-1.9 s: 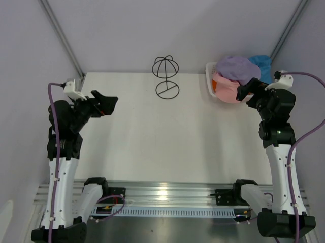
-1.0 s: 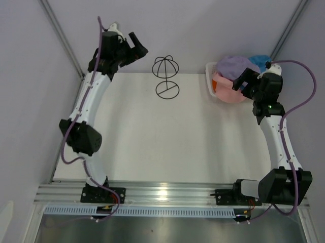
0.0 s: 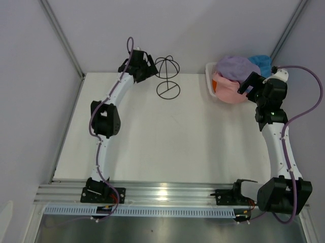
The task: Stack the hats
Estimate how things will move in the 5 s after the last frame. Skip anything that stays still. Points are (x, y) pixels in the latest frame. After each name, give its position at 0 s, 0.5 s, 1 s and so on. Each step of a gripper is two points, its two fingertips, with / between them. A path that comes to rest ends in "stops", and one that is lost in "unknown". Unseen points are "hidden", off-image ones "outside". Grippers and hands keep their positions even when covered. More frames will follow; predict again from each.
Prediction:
black wire hat stand: (167, 77) (164, 80) (158, 94) (159, 117) (160, 130) stops
purple bucket hat: (239, 70) (239, 70) (239, 70) (239, 70) (239, 70) (238, 70) (236, 68) (225, 56) (180, 60) (157, 107) (163, 118)
robot's left gripper: (146, 78)/(158, 72) (148, 81)/(157, 78) (143, 99)/(153, 97) (143, 124)/(155, 123) (135, 136)/(153, 135) (113, 109)/(132, 110) (112, 106)/(131, 106) (115, 103)/(134, 103) (104, 104)/(122, 102) (98, 114)/(116, 112) (115, 118)/(130, 116)
robot's right gripper: (242, 84)/(259, 92) (243, 87)/(261, 96) (242, 93)/(258, 102) (242, 94)/(258, 103) (241, 83)/(258, 91) (234, 57)/(251, 60) (231, 71)/(234, 71) (238, 42)/(238, 42) (195, 56)/(195, 56) (168, 95)/(169, 95) (168, 106)/(168, 106)

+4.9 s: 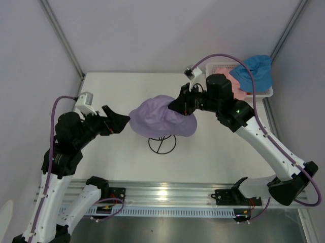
purple bucket hat: (162, 117) (163, 122) (161, 127) stops
pink bucket hat: (230, 86) (230, 86) (230, 86) (230, 86) (230, 86) (230, 86) (219, 86) (189, 86) (165, 99) (162, 119) (162, 128)
blue bucket hat: (253, 74) (253, 74) (253, 74) (253, 74) (253, 74) (253, 74) (252, 75) (248, 78) (244, 80) stops
robot's left gripper: (114, 118)/(129, 117) (122, 120)/(135, 117) (126, 126)/(138, 120) (118, 123)/(132, 118) (116, 120)/(132, 116) (117, 118)/(133, 114) (117, 118)/(133, 114) (117, 117)/(133, 114) (117, 119)/(132, 116) (113, 123)/(128, 121) (115, 126)/(130, 123)
robot's right gripper: (168, 106)/(169, 106) (166, 110)/(167, 109) (163, 120)/(175, 111) (221, 77)/(240, 79) (223, 77)/(239, 81) (221, 80)/(236, 82) (226, 79)/(226, 79) (219, 46)/(219, 46) (168, 86)/(168, 86) (160, 110)/(160, 110) (160, 118)/(160, 118)

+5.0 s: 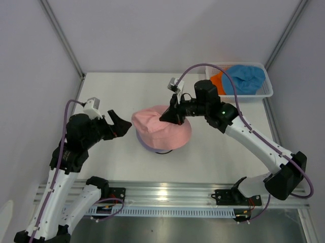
robot's left gripper: (115, 126)/(130, 123) (118, 127)/(133, 123) (128, 130)/(136, 123) (128, 128)/(134, 120) (124, 125)/(131, 118) (127, 131)/(132, 124) (131, 132)/(133, 127) (132, 130)/(134, 126) (131, 132)/(134, 127) (131, 132)/(134, 128) (135, 131)/(138, 127)
robot's right gripper: (160, 119)/(160, 118) (169, 122)/(180, 111) (183, 116)/(194, 117) (183, 113)/(189, 115) (178, 116)/(180, 117) (181, 115)/(181, 115) (179, 119)/(179, 119) stops

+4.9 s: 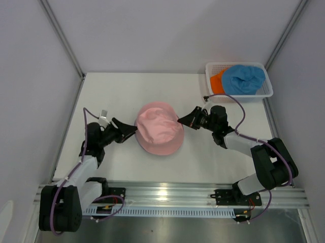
blue bucket hat: (243, 80) (243, 80) (243, 80) (243, 80) (243, 80) (243, 80) (243, 80) (243, 80) (242, 80) (241, 79) (242, 55)
robot's left gripper: (135, 131)/(137, 127) (136, 131)/(140, 125) (138, 129)/(140, 125) (140, 130)/(140, 130) (134, 133)/(134, 133) (132, 135)/(135, 133) (110, 119)/(124, 113) (96, 109)/(113, 104) (99, 108)/(115, 102) stops
robot's right gripper: (178, 120)/(178, 120) (178, 120)/(178, 120) (178, 121)/(178, 121) (178, 121)/(178, 121) (178, 124)/(178, 124) (176, 123)/(183, 124) (215, 69)/(231, 75) (251, 72)/(265, 81) (252, 77)/(261, 82) (259, 77)/(259, 77) (243, 41)/(243, 41)

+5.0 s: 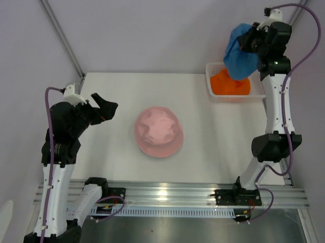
blue bucket hat: (242, 52) (184, 78) (158, 106) (161, 107) (161, 120) (158, 130) stops
robot's left gripper: (100, 108)/(116, 103) (97, 113)/(113, 108) (90, 119)/(108, 114) (94, 120)/(111, 114) (96, 121)/(112, 115) (101, 124)/(116, 119) (115, 126)/(125, 120) (120, 126)/(129, 121) (121, 128)/(130, 122) (123, 128)/(131, 123) (128, 132)/(134, 127)
robot's right gripper: (239, 38)/(239, 38) (192, 49)/(192, 49) (163, 91)/(163, 91) (167, 83)/(167, 83) (162, 97)/(162, 97) (162, 115)/(162, 115) (169, 108)/(182, 101) (181, 111)/(190, 111) (177, 111)/(182, 112) (176, 115)/(176, 115) (177, 116)/(177, 116)

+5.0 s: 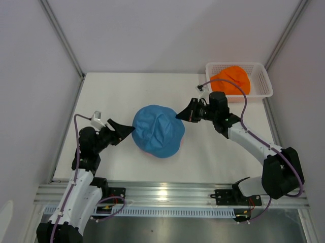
orange bucket hat: (230, 82) (230, 82) (230, 82) (230, 82) (230, 82) (230, 82) (230, 82) (230, 81) (231, 81) (232, 81) (236, 78)
robot's left gripper: (128, 132)/(134, 127) (131, 130)/(134, 127) (134, 129)/(134, 129) (132, 132)/(132, 132) (133, 133)/(133, 133) (124, 136)/(131, 132) (104, 112)/(118, 108) (102, 107)/(119, 103) (105, 106)/(122, 102) stops
robot's right gripper: (177, 116)/(177, 116) (176, 119)/(176, 119) (176, 120)/(176, 120) (176, 120)/(176, 120) (173, 124)/(173, 124) (175, 124)/(187, 124) (222, 59)/(239, 63) (229, 79)/(243, 84) (240, 76)/(251, 81) (243, 82)/(243, 82) (244, 53)/(244, 53)

